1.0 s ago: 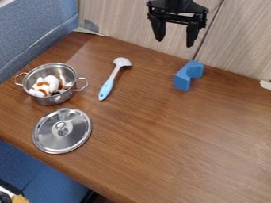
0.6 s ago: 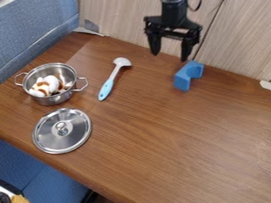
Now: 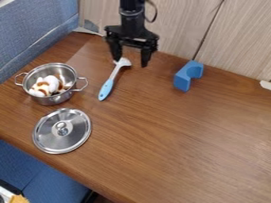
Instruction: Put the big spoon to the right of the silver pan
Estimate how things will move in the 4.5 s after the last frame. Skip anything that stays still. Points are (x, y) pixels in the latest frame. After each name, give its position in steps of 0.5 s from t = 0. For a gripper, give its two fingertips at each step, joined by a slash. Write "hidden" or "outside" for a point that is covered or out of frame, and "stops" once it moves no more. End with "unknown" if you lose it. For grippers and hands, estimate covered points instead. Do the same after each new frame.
big white spoon with light blue handle: (113, 78) (114, 78) (116, 79) (119, 80) (131, 94) (145, 111) (160, 128) (166, 135) (166, 136) (166, 137)
black robot gripper: (117, 61)/(144, 67) (107, 67)/(132, 73) (112, 72)/(129, 76) (116, 77)/(125, 79) (129, 91)/(137, 93) (144, 107)/(152, 109) (160, 123)/(168, 126) (162, 126)/(177, 131) (157, 120)/(182, 128) (153, 116)/(185, 126)

